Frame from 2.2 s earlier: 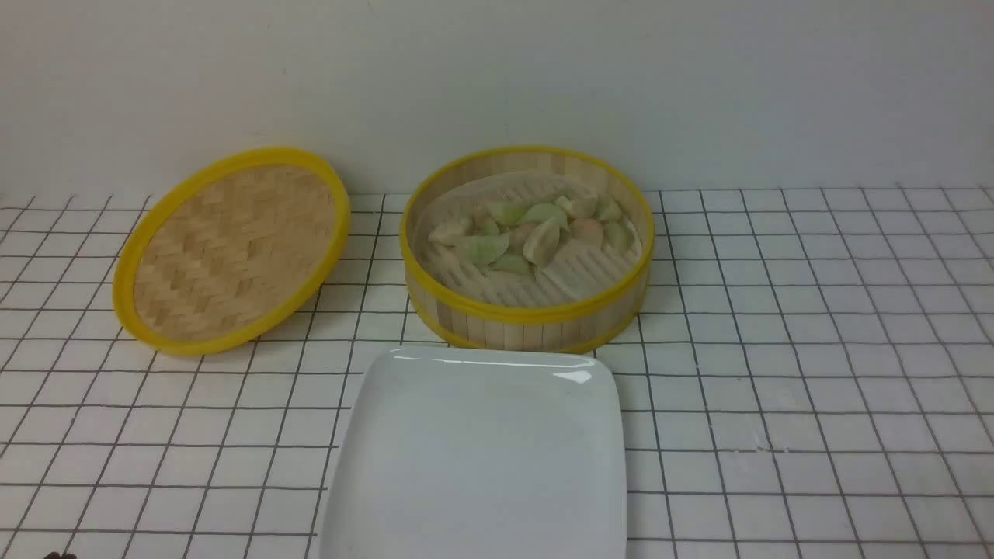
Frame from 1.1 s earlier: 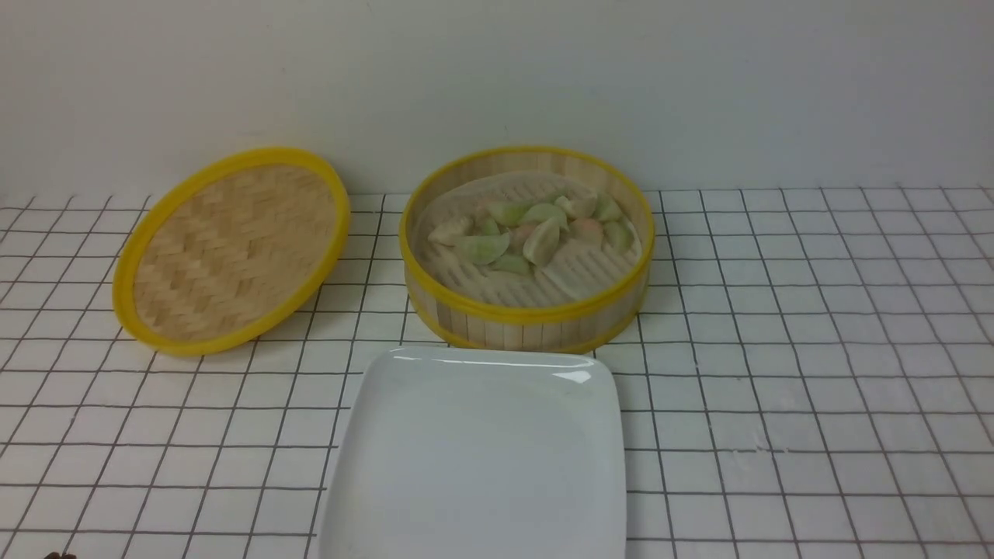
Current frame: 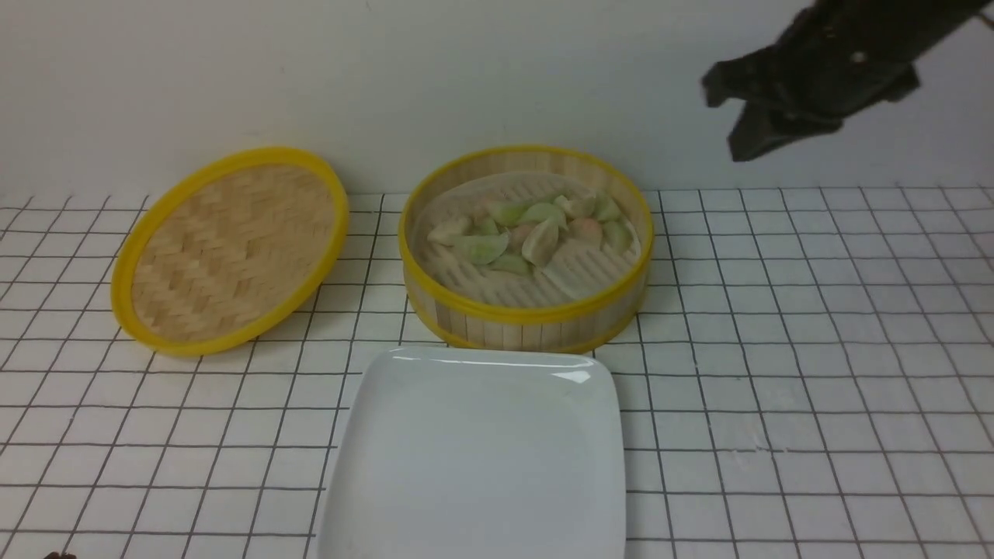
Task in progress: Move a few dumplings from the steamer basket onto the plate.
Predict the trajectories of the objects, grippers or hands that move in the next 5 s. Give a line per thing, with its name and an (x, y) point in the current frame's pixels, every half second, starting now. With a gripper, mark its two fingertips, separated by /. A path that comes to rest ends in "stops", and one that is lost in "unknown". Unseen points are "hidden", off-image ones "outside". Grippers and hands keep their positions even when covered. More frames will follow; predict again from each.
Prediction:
pink dumpling: (586, 233) (586, 233) (588, 232) (595, 230) (595, 230) (595, 230) (595, 230) hidden hidden (499, 446) (499, 446)
robot's right gripper: (726, 151)/(727, 151) (604, 180)/(611, 179) (597, 210)/(631, 200) (608, 231)/(640, 220) (617, 225)/(622, 224) (613, 198)/(619, 196) (589, 237)/(620, 227) (583, 239)/(599, 233) (559, 178)/(577, 173) (496, 401)/(516, 390) (509, 276)/(557, 246)

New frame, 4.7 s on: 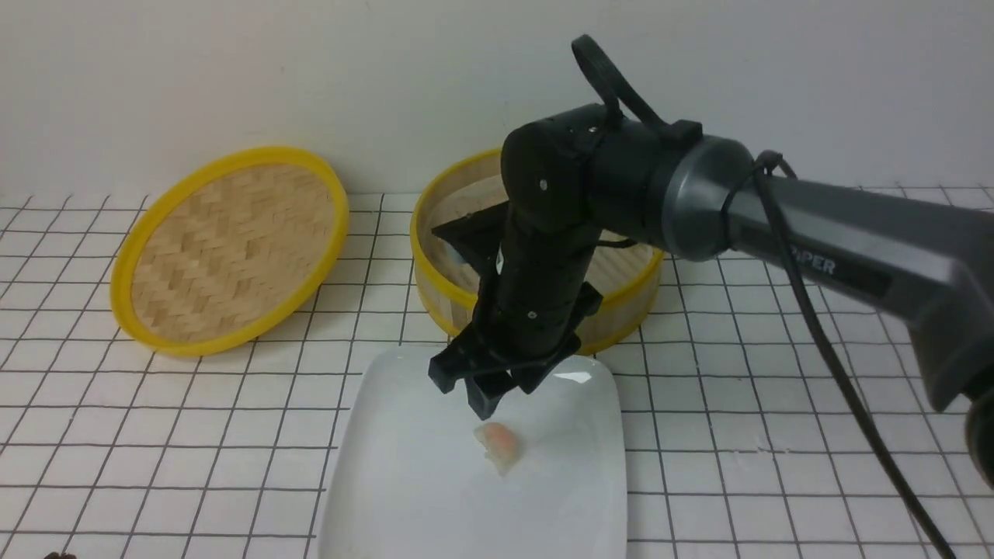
green dumpling: hidden (629, 233) (629, 233) hidden hidden hidden hidden (550, 404) (548, 437) (547, 471) (547, 471)
robot's right gripper: (483, 405)/(520, 385) (582, 212)/(626, 191) (597, 224)/(638, 206) (618, 229)/(634, 223) (629, 214)/(633, 212) (609, 237)/(639, 226) (607, 199)/(623, 195) (534, 398)/(551, 388) (510, 392)/(558, 364) (908, 114)/(909, 114) outside

